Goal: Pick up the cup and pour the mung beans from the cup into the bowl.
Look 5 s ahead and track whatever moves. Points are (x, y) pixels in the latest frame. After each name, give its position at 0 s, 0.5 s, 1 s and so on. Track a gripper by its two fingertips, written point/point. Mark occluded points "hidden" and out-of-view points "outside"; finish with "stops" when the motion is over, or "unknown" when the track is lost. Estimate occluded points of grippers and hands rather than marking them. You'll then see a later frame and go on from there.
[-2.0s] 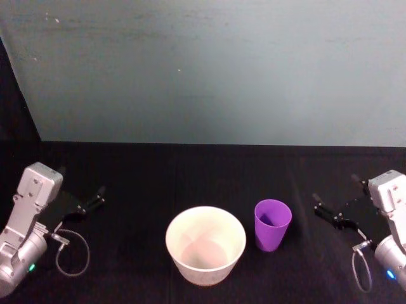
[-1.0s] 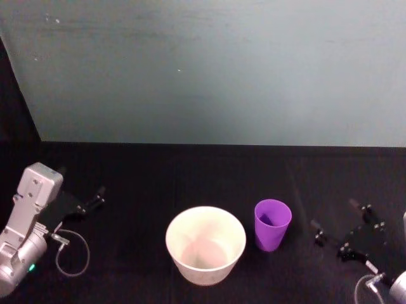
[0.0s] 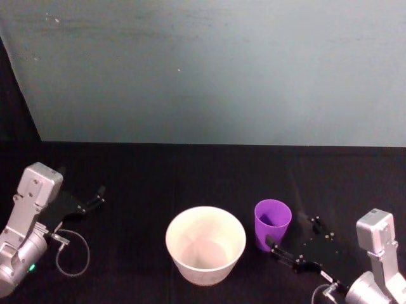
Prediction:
purple cup: (272, 225) (272, 224) (271, 224) (271, 224) (270, 224) (270, 224) (279, 208) (295, 179) (301, 169) (300, 168) (291, 172)
robot's right gripper: (269, 241)/(301, 218) (262, 231)/(291, 210) (256, 227)/(286, 207) (252, 227)/(280, 206) (252, 227)/(280, 207) (255, 224)/(276, 209) (263, 211)/(284, 197) (282, 175)/(304, 161) (287, 166)/(309, 152) (289, 161)/(311, 146) (278, 162)/(301, 145)

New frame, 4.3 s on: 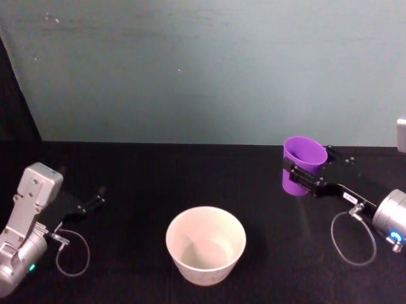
purple cup: (303, 166) (294, 170) (285, 174) (276, 178) (268, 182) (258, 187) (253, 192) (254, 193) (252, 193) (250, 194) (248, 192)
mung beans: hidden hidden hidden (281, 184) (276, 186) (266, 189) (255, 197) (246, 202) (242, 205) (236, 209) (228, 218)
robot's right gripper: (287, 164)/(310, 149) (285, 162)/(307, 146) (270, 169)/(292, 150) (263, 187)/(283, 164) (258, 196)/(273, 167) (250, 203)/(258, 173) (246, 206)/(249, 177) (245, 209)/(242, 181) (245, 209)/(239, 183) (243, 210)/(236, 184) (241, 209)/(233, 183)

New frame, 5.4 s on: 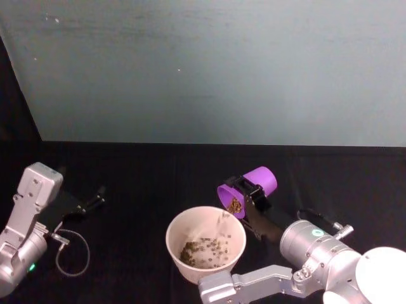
mung beans: (212, 239) (207, 244) (203, 248) (201, 251) stops

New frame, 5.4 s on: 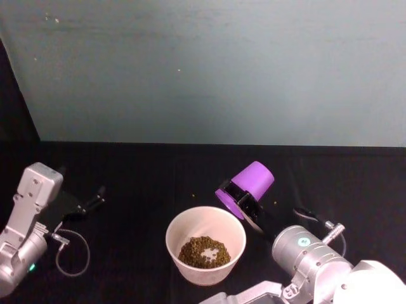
purple cup: (246, 189) (254, 187) (263, 185) (272, 182) (277, 188) (282, 194) (287, 200) (283, 204) (280, 208) stops
robot's right gripper: (243, 206)/(227, 186) (243, 205)/(226, 186) (247, 207)/(239, 182) (263, 196)/(274, 166) (276, 183)/(299, 161) (274, 187)/(297, 173) (275, 197)/(297, 187) (266, 205)/(288, 193) (266, 207)/(287, 194) (263, 209)/(291, 193) (265, 196)/(298, 179)

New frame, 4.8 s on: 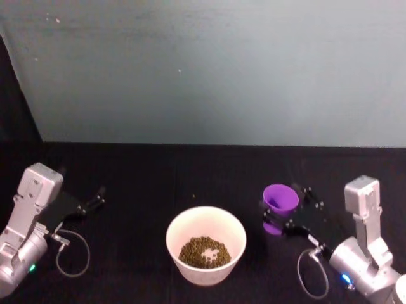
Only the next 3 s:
robot's right gripper: (262, 206)/(293, 188) (274, 184)/(309, 168) (323, 179)/(368, 167) (343, 189)/(389, 181) (341, 192)/(386, 184) stops

